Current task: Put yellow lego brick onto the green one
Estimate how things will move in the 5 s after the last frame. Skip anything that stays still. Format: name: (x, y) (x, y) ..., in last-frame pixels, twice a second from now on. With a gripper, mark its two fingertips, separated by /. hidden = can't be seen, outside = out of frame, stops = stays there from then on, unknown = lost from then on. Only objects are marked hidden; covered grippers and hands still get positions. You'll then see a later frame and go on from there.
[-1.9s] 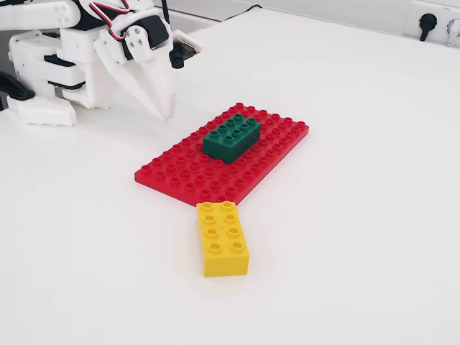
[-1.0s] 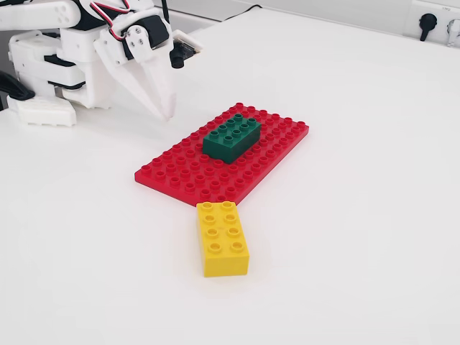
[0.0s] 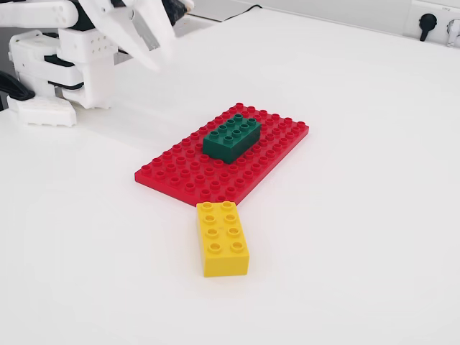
yellow lego brick: (222, 239) (222, 239) (222, 239) (222, 239) (222, 239) (222, 239) (222, 239) (222, 239) (222, 239) (218, 238) (211, 238)
white robot gripper: (156, 70)/(171, 63) outside (186, 70)/(241, 76) (184, 109)/(243, 112) (181, 174)/(245, 173) (182, 224)/(251, 219) (191, 225)/(258, 214) (190, 232)/(257, 225) (186, 238)/(253, 229) (182, 248)/(247, 239) (181, 247)/(240, 238)

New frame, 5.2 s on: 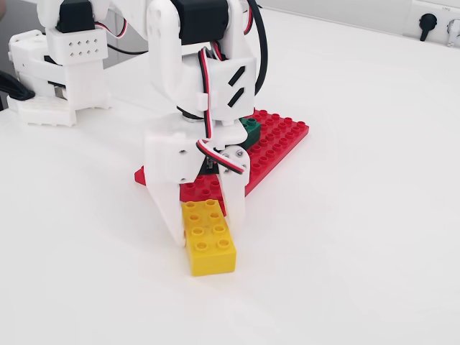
yellow lego brick: (208, 237) (208, 211) (209, 146) (208, 75) (210, 54) (234, 93) (237, 103) (235, 105) (232, 108) (229, 111) (230, 111)
white robot gripper: (181, 246)/(236, 238) (179, 213)/(239, 212) (186, 149)/(242, 159) (190, 77)/(238, 88) (191, 53)/(234, 63) (217, 91)/(254, 101) (222, 101)/(259, 111) (219, 104)/(256, 114) (216, 107)/(253, 117) (213, 109)/(249, 120) (214, 110)/(250, 120)

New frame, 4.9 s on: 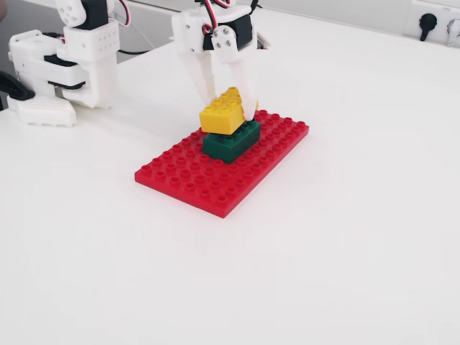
yellow lego brick: (229, 111) (231, 114) (231, 114) (227, 116) (228, 118) (230, 117) (230, 117) stops
white robot gripper: (213, 109)/(249, 120) (216, 112)/(252, 122) (215, 112)/(252, 122) (211, 115)/(247, 125) (213, 116)/(249, 127) (214, 115)/(250, 126) (215, 115)/(253, 125) (215, 115)/(259, 124) (207, 99)/(242, 104) (194, 74)/(209, 72) (173, 84)/(178, 80)

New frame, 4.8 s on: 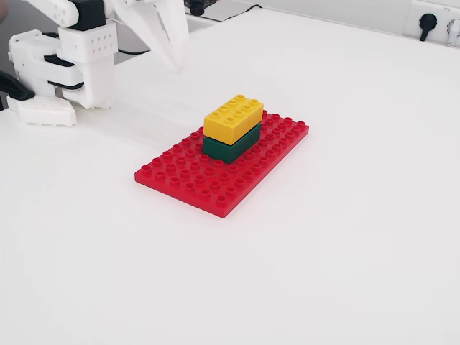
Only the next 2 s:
white robot gripper: (177, 73)/(182, 69) (166, 101)/(171, 98) (158, 124)/(162, 121) stops

